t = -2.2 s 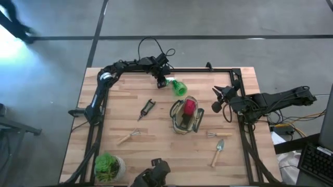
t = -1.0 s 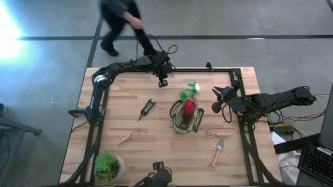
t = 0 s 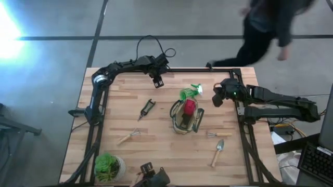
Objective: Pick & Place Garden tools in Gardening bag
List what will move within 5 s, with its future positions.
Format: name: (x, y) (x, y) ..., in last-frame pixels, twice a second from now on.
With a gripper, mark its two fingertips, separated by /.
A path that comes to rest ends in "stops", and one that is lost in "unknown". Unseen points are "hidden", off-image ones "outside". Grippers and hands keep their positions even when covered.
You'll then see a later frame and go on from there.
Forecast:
green spray bottle: (190, 92) (190, 92) (190, 92) (190, 92) (190, 92) (190, 92) (190, 92) (189, 93) (189, 92) (191, 89) (197, 81)
robot's left gripper: (156, 76)/(158, 80) (152, 78)/(154, 83) stops
robot's right gripper: (214, 90)/(215, 89) (213, 90)/(215, 89) (205, 95)/(206, 94) (200, 91)/(201, 90) (201, 93)/(201, 91) (200, 94)/(199, 88) (198, 96)/(197, 90) (194, 98)/(194, 92) (195, 97)/(194, 94) (197, 94)/(197, 90) (201, 86)/(201, 82)

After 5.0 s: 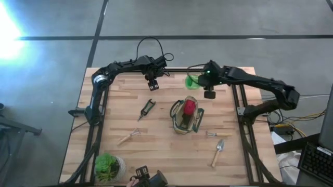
green spray bottle: (197, 81) (203, 75) (204, 78) (202, 83) (198, 94) (192, 107) (189, 111) (187, 114) (186, 116) (185, 115) (185, 113)
robot's right gripper: (201, 86)/(201, 82) (206, 80)/(207, 76) (208, 79)/(209, 74) (210, 78)/(210, 75) (203, 86)/(202, 84) (198, 98)/(196, 97) (195, 103)/(192, 102) (193, 106)/(191, 106) (192, 108)/(189, 108) (189, 107)/(186, 108) (190, 105)/(187, 105)

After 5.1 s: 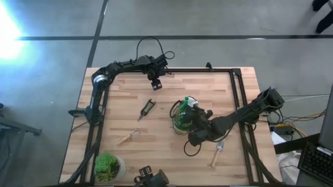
robot's left gripper: (154, 79)/(156, 84) (154, 79)/(156, 84) (154, 79)/(156, 84) (154, 79)/(157, 84) (155, 79)/(157, 84) (155, 78)/(157, 84) (155, 78)/(157, 83) (155, 78)/(157, 83) (155, 78)/(157, 83) (159, 76)/(162, 81) (166, 68)/(169, 74)
robot's right gripper: (190, 104)/(187, 105) (190, 105)/(186, 105) (190, 105)/(185, 105) (191, 106)/(186, 106) (192, 112)/(188, 111) (193, 111)/(194, 108) (210, 117)/(209, 112) (218, 112)/(218, 108) (211, 117)/(211, 114) (212, 118)/(211, 115) (216, 115)/(216, 112)

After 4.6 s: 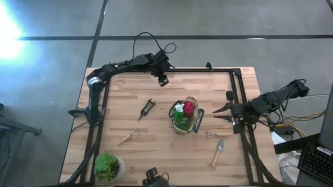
robot's left gripper: (163, 73)/(166, 79) (162, 69)/(165, 76) (143, 78)/(145, 85) (141, 87)/(143, 94) (146, 96)/(147, 103) (148, 101)/(149, 107) stops
robot's right gripper: (213, 117)/(213, 114) (217, 115)/(216, 112) (217, 115)/(216, 112) (216, 117)/(215, 113) (214, 118)/(214, 115) (210, 121)/(210, 118) (215, 119)/(215, 116) (222, 121)/(222, 118) (221, 126)/(221, 124) (221, 130)/(221, 127) (221, 131)/(221, 128)

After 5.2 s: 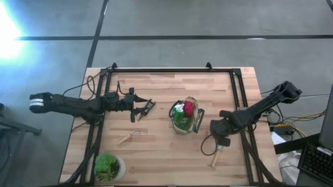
wooden-handled garden fork: (219, 135) (219, 135) (219, 135) (219, 135) (219, 135) (219, 134) (219, 134) (219, 133) (218, 132) (214, 132) (210, 132)
robot's right gripper: (219, 132)/(220, 129) (217, 135)/(217, 133) (216, 137)/(216, 135) (216, 139)/(217, 135) (217, 138)/(217, 136) (217, 138)/(217, 136) (216, 138)/(216, 136) (217, 137)/(217, 136) (217, 135)/(217, 133) (215, 133)/(215, 131) (208, 136)/(208, 134)

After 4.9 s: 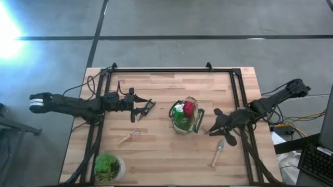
wooden-handled garden fork: (211, 131) (206, 133) (202, 134) (196, 133) (191, 130) (186, 127) (182, 127) stops
robot's right gripper: (210, 135)/(209, 133) (204, 137)/(203, 135) (202, 136)/(201, 134) (192, 136)/(191, 134) (187, 136)/(186, 134) (183, 130)/(182, 128) (179, 129)/(178, 127) (178, 130)/(177, 128) stops

